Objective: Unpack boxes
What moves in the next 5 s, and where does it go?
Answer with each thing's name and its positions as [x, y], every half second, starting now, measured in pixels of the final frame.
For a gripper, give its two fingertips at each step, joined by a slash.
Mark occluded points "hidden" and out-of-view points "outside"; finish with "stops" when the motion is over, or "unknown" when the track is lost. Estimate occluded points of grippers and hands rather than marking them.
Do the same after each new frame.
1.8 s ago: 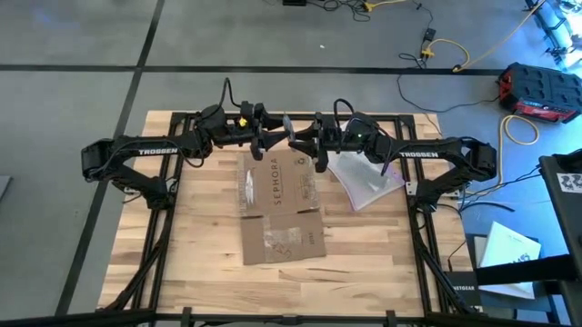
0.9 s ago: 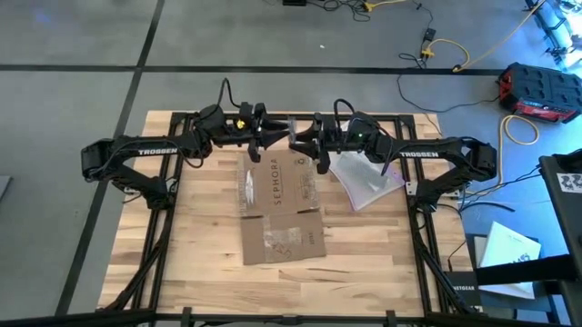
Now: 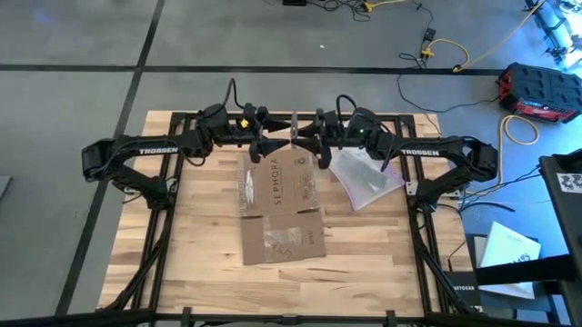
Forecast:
small gray box cutter: [294, 129] [290, 132] [280, 133] [280, 133] [280, 132] [281, 132] [281, 132] [282, 132] [282, 132] [282, 135] [283, 137]
robot's left gripper: [291, 127]/[290, 142] [292, 123]/[291, 138] [292, 123]/[291, 137] [291, 123]/[291, 135] [291, 126]/[291, 132] [293, 134]/[292, 140] [295, 137]/[294, 143] stops
robot's right gripper: [291, 138]/[291, 133] [289, 143]/[288, 138] [280, 144]/[279, 138] stops

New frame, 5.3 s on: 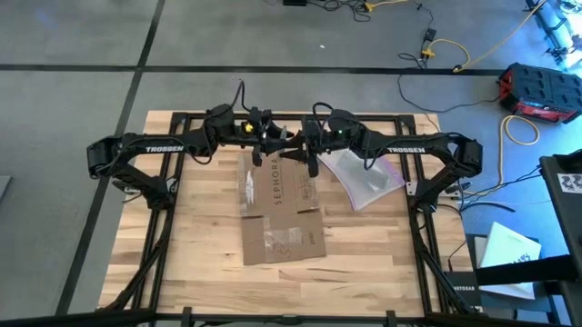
small gray box cutter: [283, 139] [284, 142] [286, 146] [286, 146] [286, 144] [286, 142] [288, 143] [290, 145] [292, 155] [297, 167] [294, 170]
robot's left gripper: [296, 142]/[294, 148] [296, 150]/[295, 156] [298, 150]/[297, 157] [298, 150]/[297, 157] [298, 150]/[296, 158] [298, 145]/[297, 153] [288, 137]/[287, 151] [282, 144]/[282, 158] [278, 145]/[280, 159] [283, 157]/[285, 171] [284, 167]/[287, 180]
robot's right gripper: [280, 149]/[279, 143] [282, 154]/[282, 149] [283, 154]/[283, 148] [284, 152]/[284, 147] [283, 150]/[283, 144] [284, 149]/[284, 143] [286, 145]/[287, 139] [289, 151]/[290, 146] [292, 163]/[293, 159] [297, 173]/[297, 168] [295, 178]/[295, 174]

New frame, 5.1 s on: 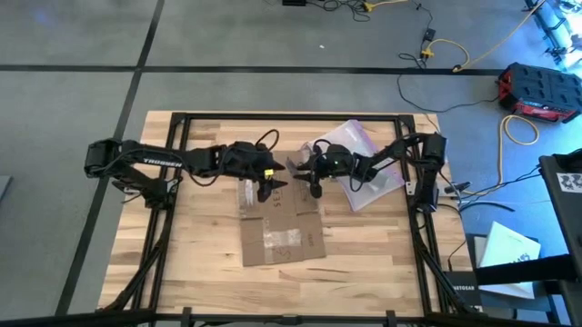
small gray box cutter: [293, 170] [297, 170] [296, 166] [299, 170] [294, 186] [290, 185] [289, 185] [289, 175] [288, 165] [291, 164] [288, 170]
robot's left gripper: [285, 169]/[287, 183] [283, 161]/[288, 174] [256, 160]/[264, 171] [264, 155]/[272, 165] [264, 155]/[271, 165] [263, 156]/[270, 166] [263, 156]/[270, 166] [265, 149]/[272, 159] [261, 138]/[268, 148] [264, 149]/[268, 162] [261, 153]/[266, 164]
robot's right gripper: [295, 177]/[295, 173] [299, 178]/[299, 173] [297, 174]/[298, 170] [305, 177]/[306, 172] [312, 191]/[312, 186] [307, 193]/[307, 186] [306, 190]/[306, 185] [306, 185]/[307, 180] [290, 177]/[291, 172] [293, 171]/[294, 167] [288, 180]/[289, 175]

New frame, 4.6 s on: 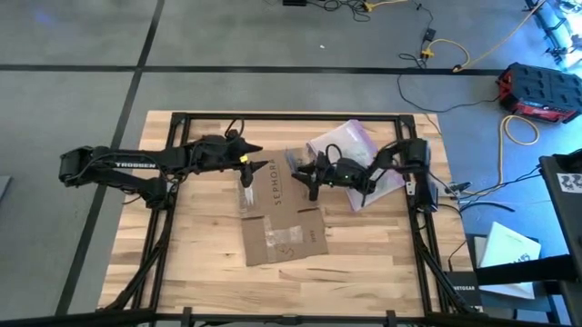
small gray box cutter: [292, 164] [287, 172] [284, 174] [281, 175] [278, 176] [278, 176] [277, 176] [277, 176] [278, 174] stops
robot's left gripper: [263, 150]/[268, 162] [259, 155]/[264, 166] [267, 167]/[272, 178] [270, 168]/[275, 178] [275, 164]/[280, 174] [280, 171]/[285, 180] [284, 165]/[289, 174] [284, 165]/[289, 174] [283, 162]/[286, 171] [260, 176]/[265, 187] [264, 165]/[271, 175]
robot's right gripper: [292, 172]/[293, 167] [287, 182]/[288, 177] [283, 185]/[284, 180] [281, 185]/[282, 180] [277, 184]/[277, 179] [277, 185]/[277, 180] [277, 183]/[277, 178] [277, 182]/[278, 177] stops

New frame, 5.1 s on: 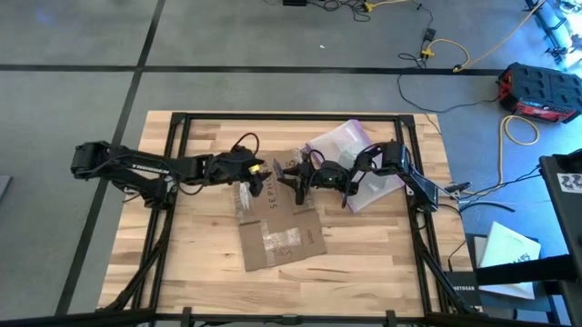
robot's left gripper: [265, 162]/[272, 173] [273, 156]/[279, 167] [276, 162]/[283, 171] [278, 163]/[284, 171] [282, 168]/[288, 176] [282, 168]/[288, 177] [263, 165]/[269, 176] [272, 181]/[272, 181] [285, 182]/[285, 182] [280, 176]/[280, 176] [281, 174]/[281, 174]

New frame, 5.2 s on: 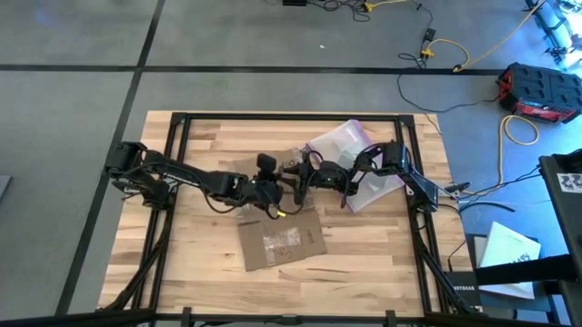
robot's left gripper: [280, 174]/[280, 174] [281, 172]/[281, 172] [281, 173]/[281, 173] [282, 172]/[282, 172] [281, 173]/[281, 173] [280, 174]/[280, 174] [279, 174]/[279, 174] [279, 175]/[279, 175] [276, 179]/[276, 179] [283, 171]/[283, 171] [263, 145]/[263, 145]

